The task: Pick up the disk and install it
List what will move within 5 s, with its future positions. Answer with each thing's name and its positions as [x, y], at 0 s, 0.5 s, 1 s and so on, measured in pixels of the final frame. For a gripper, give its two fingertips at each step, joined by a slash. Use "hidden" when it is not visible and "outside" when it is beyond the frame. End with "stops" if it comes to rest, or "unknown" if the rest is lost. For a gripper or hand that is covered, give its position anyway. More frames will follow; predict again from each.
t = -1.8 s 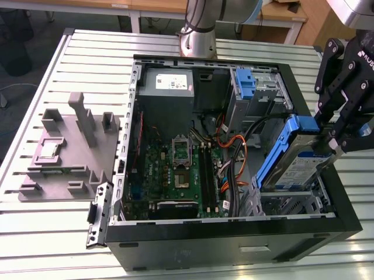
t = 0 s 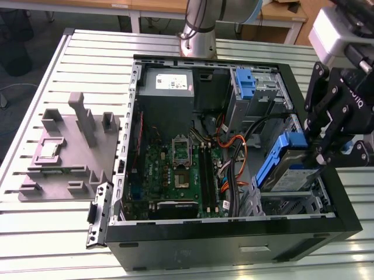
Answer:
hard disk in blue caddy: [289, 170] [286, 173] [283, 176] [280, 179] [278, 182] [276, 184] [275, 185] [274, 186] [274, 187] [273, 189] [271, 193]
black two-finger gripper: [309, 162]/[305, 150] [306, 166]/[302, 154] [303, 170]/[299, 158] [300, 173]/[297, 162] [297, 177]/[294, 166] [295, 180]/[292, 169] [293, 182]/[290, 171] [291, 183]/[289, 172] [291, 184]/[288, 173] [290, 185]/[287, 172] [290, 186]/[285, 168]

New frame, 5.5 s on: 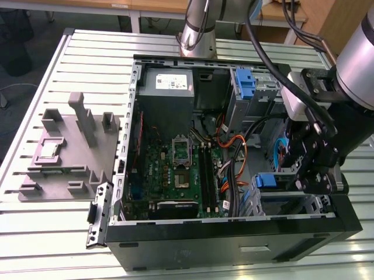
black two-finger gripper: [290, 187]/[283, 165] [289, 186]/[282, 163] [290, 185]/[282, 162] [290, 184]/[283, 161] [292, 182]/[284, 160] [292, 181]/[285, 158] [292, 180]/[285, 157] [293, 179]/[285, 157] [293, 178]/[285, 156] stops

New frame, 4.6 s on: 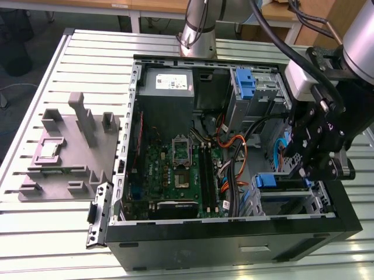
black two-finger gripper: [293, 177]/[285, 155] [294, 176]/[286, 154] [294, 175]/[286, 153] [294, 173]/[285, 151] [293, 170]/[284, 149] [291, 167]/[283, 147] [292, 165]/[283, 145] [292, 164]/[284, 143] stops

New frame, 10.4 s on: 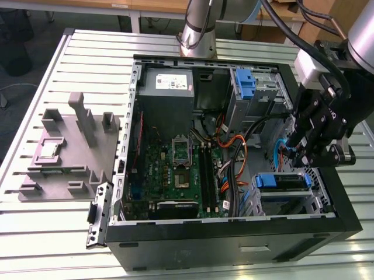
black two-finger gripper: [296, 165]/[288, 145] [296, 168]/[288, 147] [296, 168]/[289, 147] [295, 166]/[289, 149] [291, 163]/[289, 155] [289, 163]/[288, 157] [289, 164]/[288, 158] [288, 164]/[287, 159] [287, 166]/[286, 160] stops

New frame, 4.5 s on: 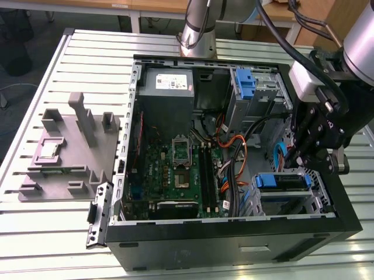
black two-finger gripper: [286, 167]/[285, 161] [287, 168]/[286, 162] [288, 169]/[287, 164] [288, 170]/[287, 164] [287, 171]/[286, 165] [287, 172]/[286, 166] [287, 172]/[286, 167] [287, 173]/[286, 167] stops

